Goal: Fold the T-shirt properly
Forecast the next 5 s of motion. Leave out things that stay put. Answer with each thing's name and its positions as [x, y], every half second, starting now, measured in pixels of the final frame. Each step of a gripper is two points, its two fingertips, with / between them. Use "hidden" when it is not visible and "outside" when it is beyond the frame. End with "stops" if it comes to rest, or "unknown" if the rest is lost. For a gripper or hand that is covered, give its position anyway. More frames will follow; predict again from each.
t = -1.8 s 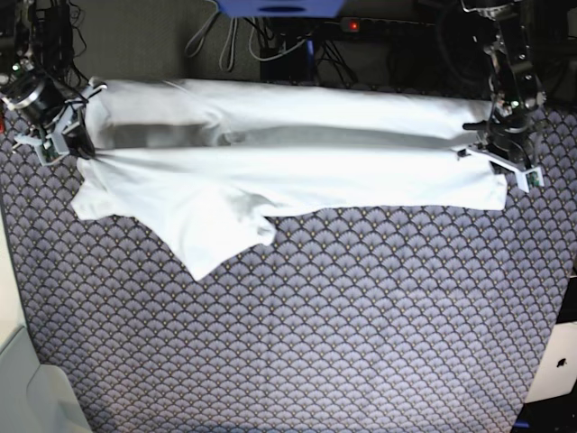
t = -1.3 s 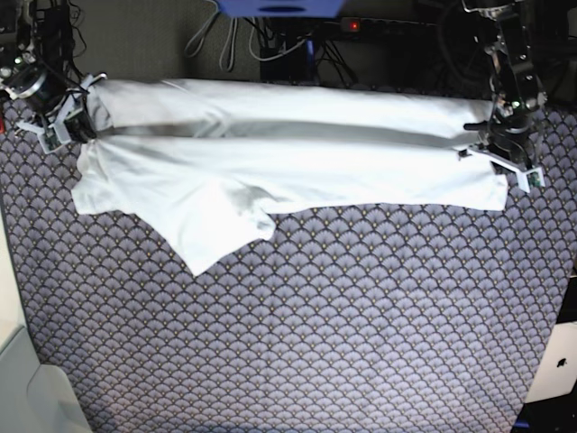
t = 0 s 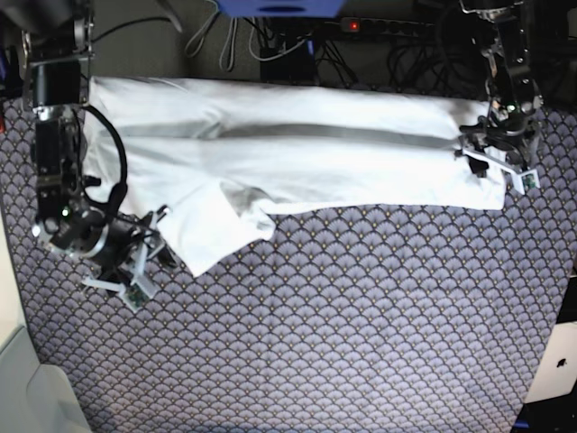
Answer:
robot's right gripper: [175, 260]/[155, 278] [199, 248]/[181, 262] [200, 250]/[183, 264] [196, 252]/[179, 264] [188, 257]/[187, 258] [158, 239]/[156, 240] [126, 183]/[125, 184] [131, 148]/[130, 149] [103, 152]/[78, 165] [155, 152]/[140, 162] [163, 125]/[153, 130]

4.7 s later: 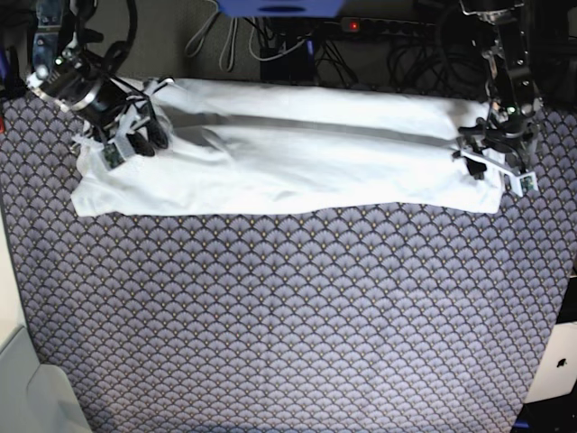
white T-shirt: [282, 149] [282, 149] [282, 149] [282, 149] [279, 149] [265, 152] [224, 151] stops
robot's left gripper: [503, 166]/[472, 176] [505, 166]/[470, 177] [505, 162]/[468, 174] [500, 155]/[468, 166] [485, 156]/[477, 158] [415, 216]/[404, 216] [274, 187]/[263, 184] [278, 186]/[268, 187] [260, 183]/[250, 183] [262, 198]/[252, 198] [260, 198]/[238, 198]
robot's right gripper: [166, 146]/[155, 153] [164, 124]/[154, 130] [163, 126]/[153, 131] [163, 128]/[153, 133] [163, 128]/[152, 133] [161, 131]/[151, 136] stops

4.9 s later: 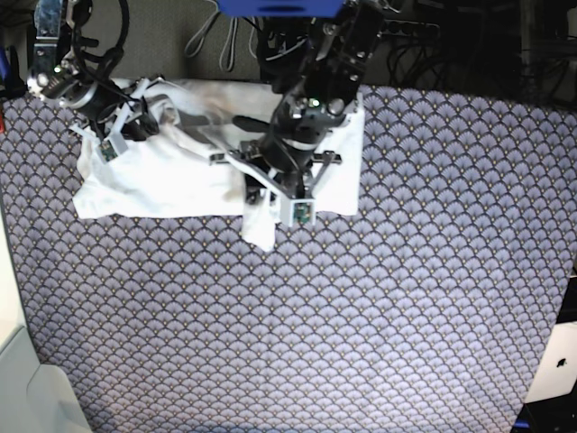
robot's left gripper: [256, 198]/[243, 198] [240, 194]/[217, 192] [253, 190]/[203, 182] [246, 192]/[245, 192] [275, 167]/[273, 167] [217, 174]/[215, 174] [332, 183]/[330, 183] [348, 169]/[321, 171] [353, 169]/[313, 173] stops
robot's right gripper: [157, 131]/[147, 136] [157, 131]/[147, 136] [157, 134]/[147, 139] [157, 134]/[147, 140] [156, 136]/[146, 141] [155, 139]/[145, 145] [127, 154]/[117, 159] [98, 167]/[76, 175] [87, 159]/[62, 162] [98, 150]/[70, 153] [117, 148]/[89, 150]

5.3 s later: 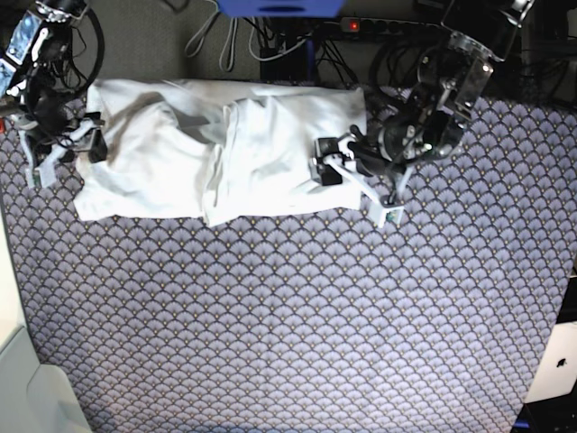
white T-shirt: [219, 150] [219, 150] [220, 150] [221, 150] [222, 150] [222, 150] [223, 153] [226, 155] [246, 156] [268, 158] [276, 158]
robot's left gripper: [354, 169]/[315, 173] [355, 169]/[315, 173] [355, 169]/[315, 173] [355, 169]/[316, 172] [344, 181]/[309, 182] [356, 166]/[354, 166] [362, 164]/[360, 164] [353, 169]/[352, 169] stops
robot's right gripper: [103, 156]/[75, 158] [105, 150]/[79, 150] [111, 149]/[85, 148] [130, 148]/[114, 149] [129, 148]/[126, 148] [127, 153]/[125, 154] [124, 162]/[121, 163] [145, 168]/[142, 169] [176, 182]/[173, 184] [239, 168]/[236, 170] [254, 176]/[251, 178]

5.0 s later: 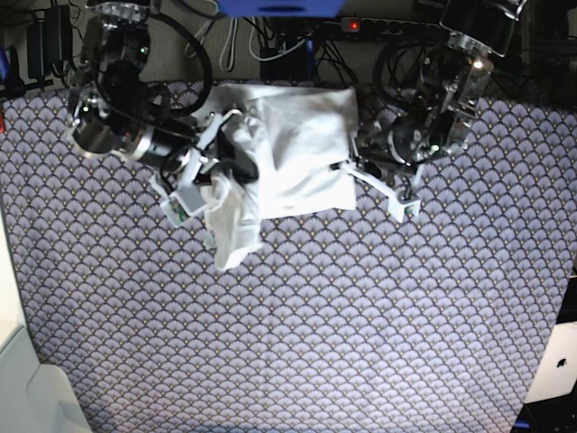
white T-shirt: [276, 158] [280, 161] [284, 164] [289, 166] [293, 162] [290, 162] stops
robot's left gripper: [349, 169]/[347, 170] [365, 193]/[364, 193] [407, 185]/[406, 185] [430, 188]/[429, 188] [429, 182]/[428, 182] [428, 179]/[427, 180] [418, 171]/[417, 172] [418, 169]/[417, 170] [435, 165]/[434, 166] [438, 166]/[437, 167] [450, 163]/[449, 163]
robot's right gripper: [254, 176]/[251, 178] [279, 172]/[276, 175] [269, 178]/[267, 181] [307, 165]/[304, 168] [313, 159]/[311, 162] [305, 163]/[303, 167] [322, 156]/[308, 180] [326, 156]/[311, 181] [262, 210]/[247, 227] [191, 207]/[189, 208] [229, 150]/[227, 152]

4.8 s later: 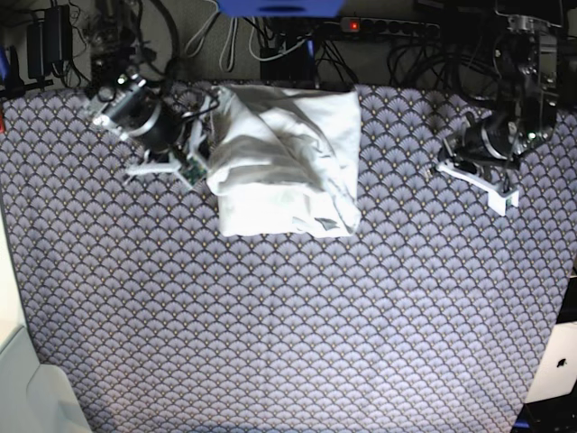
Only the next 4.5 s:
robot's left gripper: [442, 167]/[441, 168] [475, 150]/[474, 151] [482, 137]/[481, 138] [442, 131]/[441, 132] [418, 135]/[399, 144] [373, 154]/[347, 166] [367, 143]/[335, 158] [354, 140]/[320, 150] [348, 146]/[312, 156] [339, 146]/[313, 148]
robot's right gripper: [210, 166]/[208, 167] [261, 123]/[260, 125] [278, 122]/[277, 123] [277, 178]/[276, 179] [273, 172]/[272, 173] [245, 188]/[244, 190] [229, 189]/[228, 190] [230, 180]/[229, 181] [237, 166]/[236, 167] [236, 164]/[235, 166]

